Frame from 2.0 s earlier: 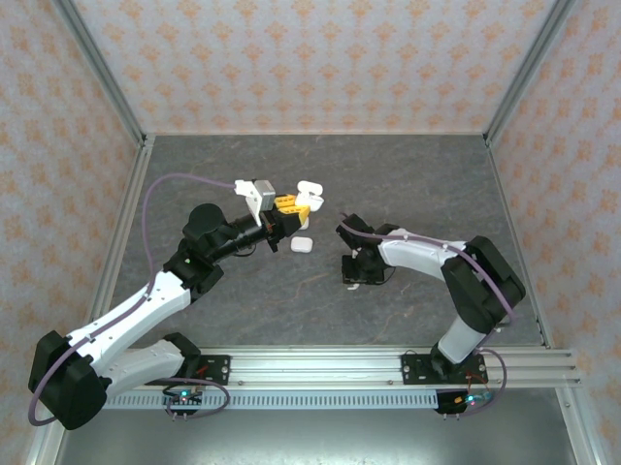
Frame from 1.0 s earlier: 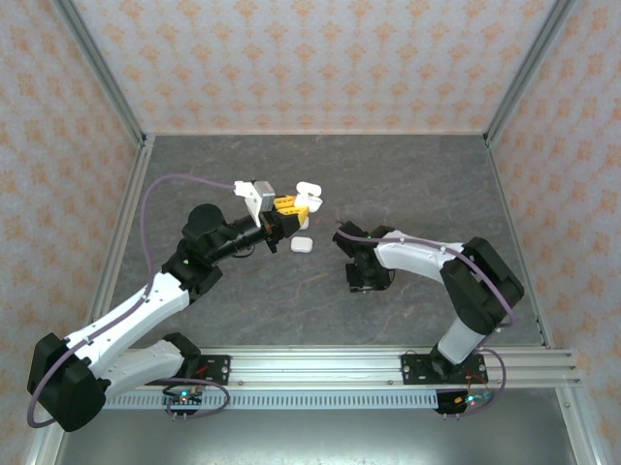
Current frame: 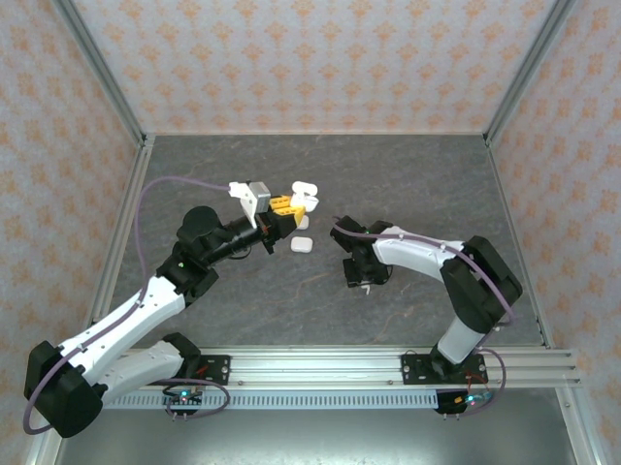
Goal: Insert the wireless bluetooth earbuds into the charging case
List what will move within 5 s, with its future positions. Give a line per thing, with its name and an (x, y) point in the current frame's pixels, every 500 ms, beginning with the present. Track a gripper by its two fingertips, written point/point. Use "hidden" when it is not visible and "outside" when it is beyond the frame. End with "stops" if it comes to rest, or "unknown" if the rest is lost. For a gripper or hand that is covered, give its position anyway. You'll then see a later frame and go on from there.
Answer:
white earbud: (366, 288) (366, 288) (364, 284) (362, 280) (361, 278) hidden (324, 194) (321, 195) stops
robot's left gripper: (300, 203)/(302, 207) (299, 204)/(302, 208) (300, 205)/(302, 208) (299, 204)/(302, 208) (299, 204)/(301, 207) (305, 203)/(307, 206) (312, 204)/(315, 207) stops
robot's right gripper: (356, 282)/(370, 280) (357, 283)/(370, 281) (358, 285)/(367, 284) (356, 271)/(364, 270) (357, 269)/(365, 267) (352, 216)/(361, 215) (340, 186)/(348, 184) (327, 185)/(335, 184) (324, 190)/(332, 189) (322, 195)/(331, 194) (322, 197)/(339, 194)

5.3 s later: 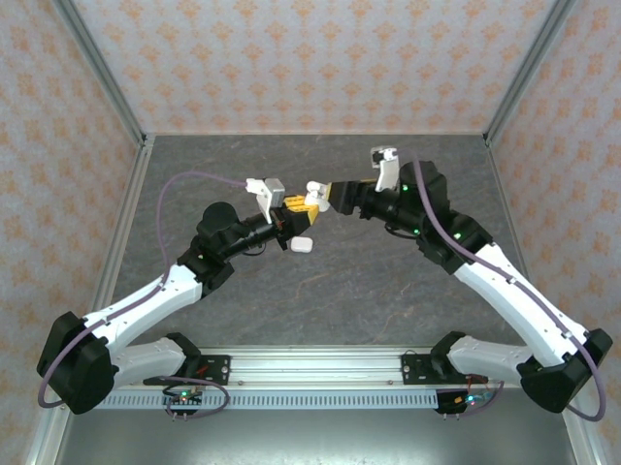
white charging case: (317, 198) (320, 195) (322, 195) (321, 197) (320, 205) (315, 219) (309, 236) (303, 252) (303, 260) (302, 265) (301, 269)
robot's left gripper: (314, 203)/(316, 206) (315, 200)/(318, 203) (320, 202)/(322, 205) (318, 201)/(320, 205) (317, 207)/(320, 210) (312, 224)/(315, 225) (304, 242)/(307, 242) (302, 254)/(305, 252) (302, 260)/(305, 258) (302, 266)/(305, 265) (293, 273)/(307, 266)
robot's right gripper: (329, 187)/(352, 185) (325, 190)/(342, 190) (315, 193)/(329, 187) (320, 193)/(332, 183) (332, 194)/(354, 185) (347, 198)/(377, 197) (352, 206)/(384, 209) (350, 208)/(382, 211) (349, 209)/(381, 213) stops

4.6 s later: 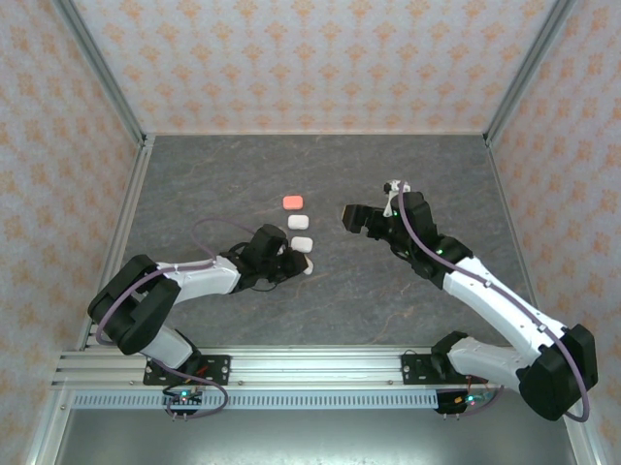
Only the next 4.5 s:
robot's left gripper: (300, 267)/(306, 264) (292, 274)/(307, 266) (285, 270)/(305, 261) (258, 226)/(289, 220) (207, 197)/(243, 188) (184, 204)/(221, 196) (178, 207)/(214, 201) (181, 199)/(217, 196) (180, 203)/(217, 200) (188, 223)/(222, 221)
robot's right gripper: (349, 210)/(381, 213) (352, 213)/(385, 216) (367, 205)/(402, 209) (402, 189)/(441, 195) (441, 218)/(476, 231) (419, 220)/(452, 227) (420, 213)/(452, 221) stops

